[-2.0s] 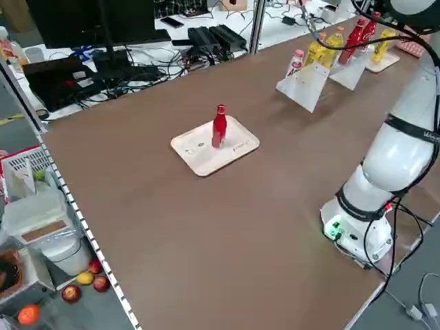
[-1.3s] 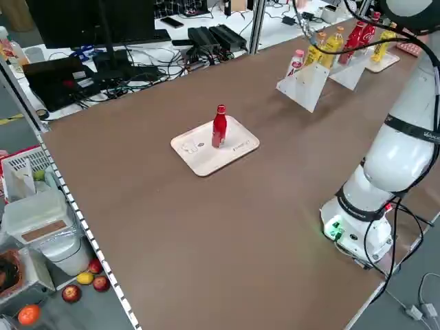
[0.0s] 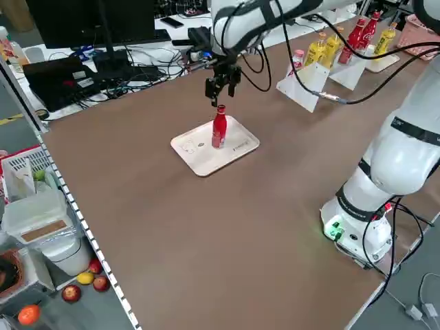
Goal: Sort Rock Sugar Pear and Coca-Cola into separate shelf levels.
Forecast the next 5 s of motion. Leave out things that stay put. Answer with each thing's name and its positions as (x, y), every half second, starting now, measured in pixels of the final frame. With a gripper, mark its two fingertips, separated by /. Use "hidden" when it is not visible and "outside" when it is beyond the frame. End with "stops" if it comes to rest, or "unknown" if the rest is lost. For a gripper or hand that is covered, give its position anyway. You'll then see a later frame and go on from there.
red Coca-Cola bottle: (219, 128) (219, 128) (220, 125) (220, 119) (221, 114) (244, 88) (283, 49) (317, 31) (337, 31) (340, 38) (337, 42)
yellow pear drink bottle: (384, 43) (384, 43) (384, 43) (384, 43) (384, 43) (384, 43) (384, 43) (383, 42) (382, 35) (378, 22) (365, 24)
left black gripper: (214, 105)/(231, 96) (213, 115)/(228, 105) (213, 114)/(226, 106) (215, 106)/(227, 100) (218, 98)/(227, 94) (244, 70)/(252, 66) (286, 27)/(293, 25) (321, 9)/(328, 7) (341, 10)/(348, 8) (344, 17)/(351, 15) (341, 22)/(349, 20)
right black gripper: (390, 16)/(401, 23) (389, 19)/(400, 27) (388, 21)/(399, 28) (388, 21)/(399, 28) (388, 21)/(399, 28) (389, 22)/(399, 28) (390, 24)/(398, 28) (389, 23)/(397, 26) (388, 15)/(396, 19) (383, 3)/(391, 6) (370, 5)/(378, 8)

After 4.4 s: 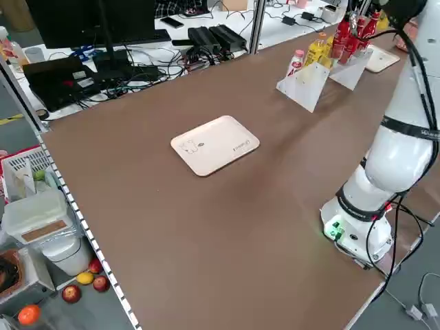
red Coca-Cola bottle: (341, 37) (338, 41) (335, 46) stops
yellow pear drink bottle: (380, 21) (368, 24) (356, 26) (350, 30) (348, 33) (346, 37) stops
left black gripper: (344, 16)/(352, 14) (342, 21)/(349, 19) (339, 26)/(347, 24) (337, 27)/(346, 24) (334, 26)/(345, 21) (332, 25)/(345, 18) (314, 23)/(327, 15) (285, 20)/(298, 12) (257, 18)/(269, 8) outside outside
right black gripper: (386, 2)/(393, 6) (373, 4)/(380, 8) (360, 7)/(367, 10) (354, 10)/(362, 13) (353, 14)/(361, 17) (352, 18)/(360, 21) outside outside outside outside outside

